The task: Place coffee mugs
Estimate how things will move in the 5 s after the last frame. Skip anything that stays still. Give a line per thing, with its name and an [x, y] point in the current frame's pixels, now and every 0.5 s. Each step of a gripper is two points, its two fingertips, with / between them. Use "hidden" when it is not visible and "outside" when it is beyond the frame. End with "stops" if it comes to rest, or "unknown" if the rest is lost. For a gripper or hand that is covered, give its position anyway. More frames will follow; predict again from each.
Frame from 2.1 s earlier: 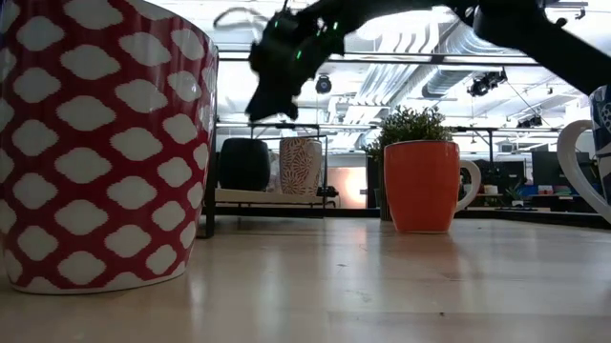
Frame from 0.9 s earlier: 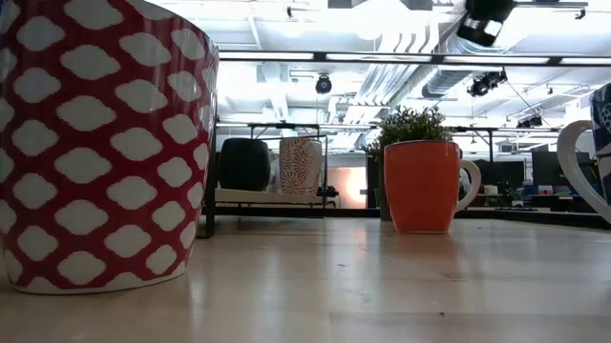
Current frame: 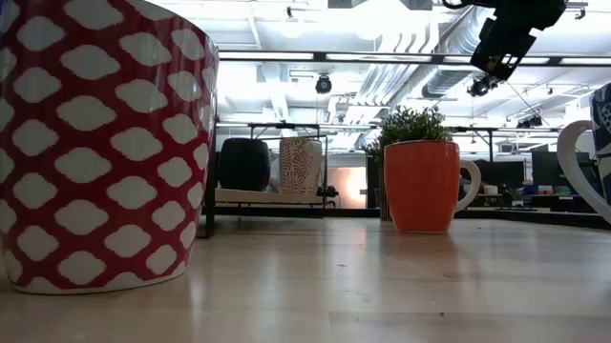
red and white patterned mug: [101, 143] [101, 143] [102, 143] [103, 143] [104, 143] [106, 141] hidden hidden [235, 90] [218, 138] [215, 156]
robot's left gripper: [132, 2]/outside [176, 74]/[174, 59] [177, 76]/[165, 62] [167, 124]/[152, 117] [174, 156]/[159, 154] [162, 154]/[161, 154] outside [274, 16]/[274, 16] [229, 89]/[229, 89] [218, 134]/[218, 134] [206, 148]/[207, 148]
robot's right gripper: [493, 36]/[485, 53] [490, 33]/[481, 50] [488, 34]/[481, 50] [483, 35]/[476, 51] [483, 35]/[476, 51] [480, 38]/[473, 54] [477, 38]/[471, 54] [476, 37]/[470, 53] [475, 38]/[469, 53] [470, 43]/[465, 57] [470, 43]/[465, 57]

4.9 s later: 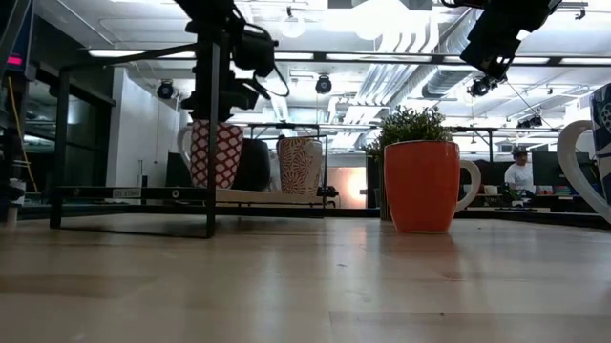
robot's left gripper: [206, 146]/[206, 147] [210, 148]/[213, 149] [207, 148]/[211, 149] [206, 136]/[209, 137] [212, 81]/[216, 79] outside outside outside outside outside outside
robot's right gripper: [470, 43]/[465, 57] [470, 42]/[465, 57] [470, 42]/[465, 57] [470, 42]/[465, 57] [470, 42]/[465, 57] [467, 50]/[463, 63] [442, 66]/[439, 77] [402, 120]/[404, 125] [421, 141]/[423, 144] [424, 169]/[426, 171] [414, 180]/[415, 181]

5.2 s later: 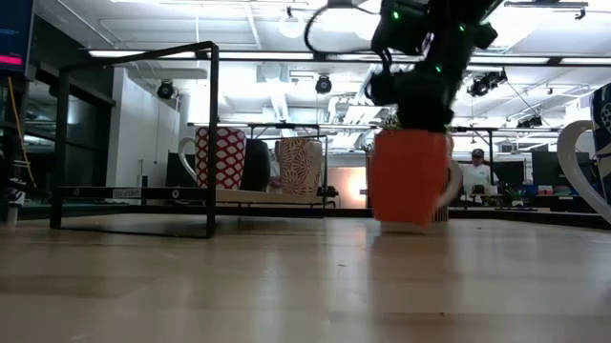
orange mug with white handle: [412, 177] [327, 69] [299, 117] [281, 142] [280, 149] [283, 154] [278, 154] [275, 157] stops
robot's right gripper: [397, 170]/[397, 170] [324, 75]/[324, 75] [296, 118]/[296, 118] [281, 138]/[281, 138] [280, 143]/[280, 143] [283, 150]/[283, 150] [280, 152]/[280, 152] [274, 145]/[276, 146] [273, 145]/[278, 146] [275, 140]/[279, 142] [256, 94]/[260, 98]

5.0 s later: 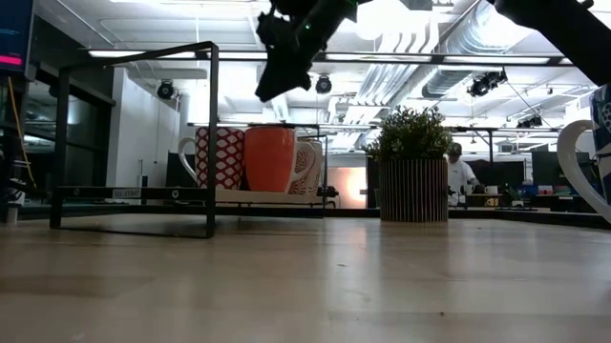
robot's right gripper: [256, 94]/[260, 98] [230, 96]/[233, 100] [217, 115]/[220, 119] [221, 120]/[223, 123] [225, 128]/[228, 131] [230, 131]/[233, 134] [243, 110]/[246, 116] [344, 105]/[342, 110] [457, 97]/[452, 103] [523, 93]/[518, 102] [519, 59]/[508, 73]

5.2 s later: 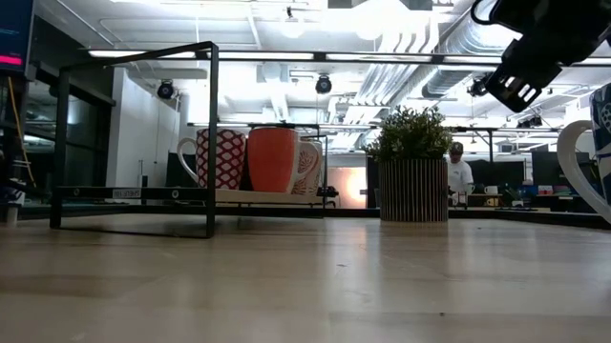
robot's left gripper: outside outside outside outside outside outside outside outside outside [13, 143]/[10, 143] [289, 79]/[289, 79]
robot's right gripper: [514, 56]/[504, 70] [509, 60]/[500, 73] [509, 59]/[500, 73] [509, 60]/[500, 73] [506, 61]/[498, 75] [501, 64]/[493, 77] [501, 64]/[493, 77] [501, 64]/[493, 77] [501, 64]/[493, 77] [501, 64]/[493, 77] [495, 66]/[488, 79]

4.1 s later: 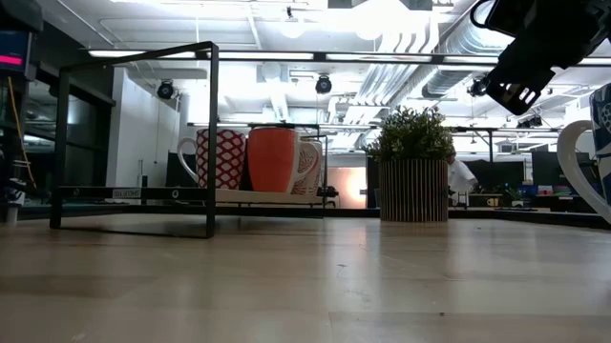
light green mug: hidden hidden [311, 71] [273, 80] [209, 96] [211, 131] [239, 134] [226, 138] [220, 142] [214, 147] [214, 147]
robot's left gripper: outside [88, 141]/[87, 141] [295, 79]/[295, 79] [258, 84]/[258, 84] [212, 97]/[211, 97] [212, 126]/[212, 126] [241, 129]/[241, 129] [230, 133]/[230, 133] [214, 148]/[213, 148] [222, 119]/[221, 118] [176, 39]/[175, 34]
robot's right gripper: [501, 64]/[493, 77] [500, 64]/[492, 77] [495, 66]/[488, 79] [496, 69]/[489, 81] [495, 69]/[489, 81] [494, 67]/[488, 80] [494, 67]/[488, 80] [494, 67]/[488, 80] [494, 67]/[488, 80] [494, 67]/[488, 80] [436, 54]/[433, 64]

